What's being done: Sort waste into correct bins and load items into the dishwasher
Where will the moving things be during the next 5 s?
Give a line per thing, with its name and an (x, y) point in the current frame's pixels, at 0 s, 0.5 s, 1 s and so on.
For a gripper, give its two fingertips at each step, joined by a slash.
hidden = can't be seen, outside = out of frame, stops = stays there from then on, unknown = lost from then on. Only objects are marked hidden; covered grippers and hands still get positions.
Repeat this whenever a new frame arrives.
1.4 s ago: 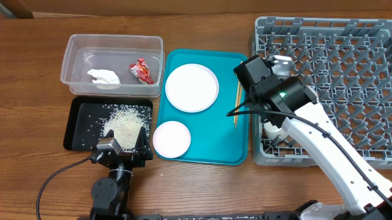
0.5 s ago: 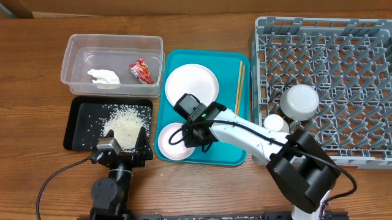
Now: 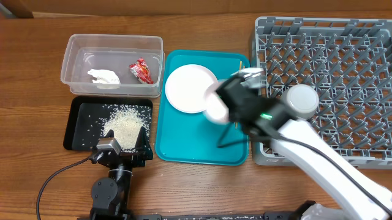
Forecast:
small pink bowl: (221, 103) hidden hidden hidden (370, 87) (371, 87) (361, 92) (342, 99) (337, 101) stops
robot's right gripper: (253, 99)/(253, 99) (368, 86)/(368, 86) outside outside (377, 98)/(377, 98) (390, 93)/(390, 93) (374, 98)/(374, 98) (302, 92)/(317, 92) (211, 93)/(226, 93) (215, 100)/(220, 100) (222, 103)/(222, 103)

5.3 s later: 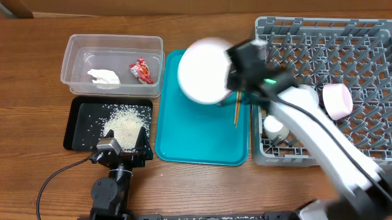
pale pink plate: (208, 71) (277, 51) (329, 37) (310, 47) (309, 53) stops
wooden chopstick: (238, 92) (238, 92) (238, 92) (238, 92) (238, 92) (238, 92) (236, 93) (235, 85) (253, 52) (258, 79) hidden
robot's right gripper: (248, 72)/(248, 72) (350, 48)/(350, 48) (345, 51)/(345, 51) (314, 49)/(330, 50) (225, 86)/(246, 81) (219, 92)/(234, 92) (229, 96)/(238, 96) (230, 101)/(231, 101) (262, 60)/(262, 60) (246, 77)/(260, 76) (230, 89)/(244, 89)

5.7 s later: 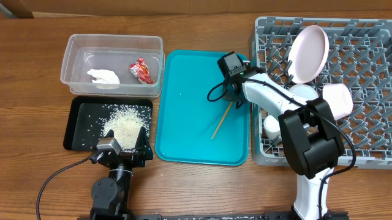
wooden chopstick: (227, 111) (233, 111) (255, 92) hidden hidden hidden hidden hidden hidden hidden hidden
robot's right gripper: (236, 94)/(242, 95) (236, 101)/(236, 101) (269, 44)/(269, 44) (256, 55)/(274, 53) (219, 102)/(254, 79) (270, 125)/(312, 103) (310, 110)/(356, 109) (286, 126)/(321, 125) (290, 120)/(324, 120) (288, 122)/(321, 122) (288, 122)/(321, 122)

